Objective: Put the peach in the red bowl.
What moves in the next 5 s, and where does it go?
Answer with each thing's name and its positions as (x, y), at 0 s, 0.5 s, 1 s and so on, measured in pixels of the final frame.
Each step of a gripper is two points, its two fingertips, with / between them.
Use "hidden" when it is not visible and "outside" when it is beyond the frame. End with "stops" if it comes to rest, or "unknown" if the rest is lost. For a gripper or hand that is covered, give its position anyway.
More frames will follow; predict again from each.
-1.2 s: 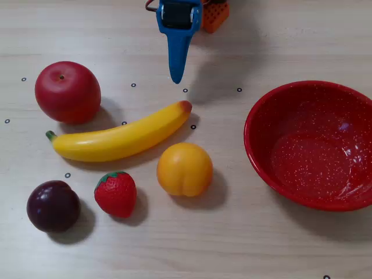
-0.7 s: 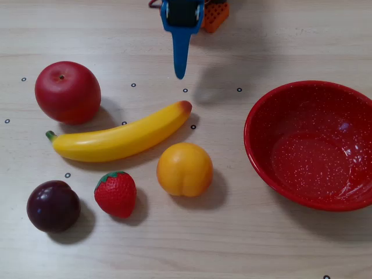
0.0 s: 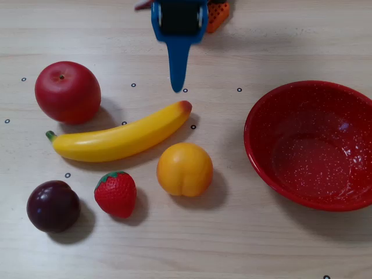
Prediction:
yellow-orange peach: (185, 169) (185, 169) (185, 171) (185, 174) (185, 176) (183, 180) (216, 133) (321, 38) (339, 88) (316, 132) (315, 128)
blue robot gripper: (177, 91)/(178, 88) (186, 142)/(187, 123) (185, 169)/(186, 135) (185, 197)/(186, 147) (184, 218)/(186, 157) (183, 219)/(185, 161) (225, 165)/(213, 126) (332, 56)/(313, 53) (354, 113)/(328, 94) (310, 141)/(277, 113) (256, 98)/(238, 81)

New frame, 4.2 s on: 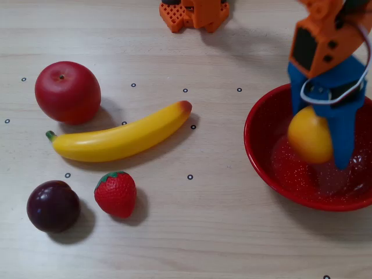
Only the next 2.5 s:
yellow-orange peach: (317, 134) (316, 130) (314, 126) (312, 124) (309, 127) (305, 131)
blue robot gripper: (342, 167)/(300, 133) (288, 124)/(261, 101) (234, 80)/(222, 69) (179, 40)/(180, 38) (184, 58)/(185, 56) (188, 80)/(188, 77)

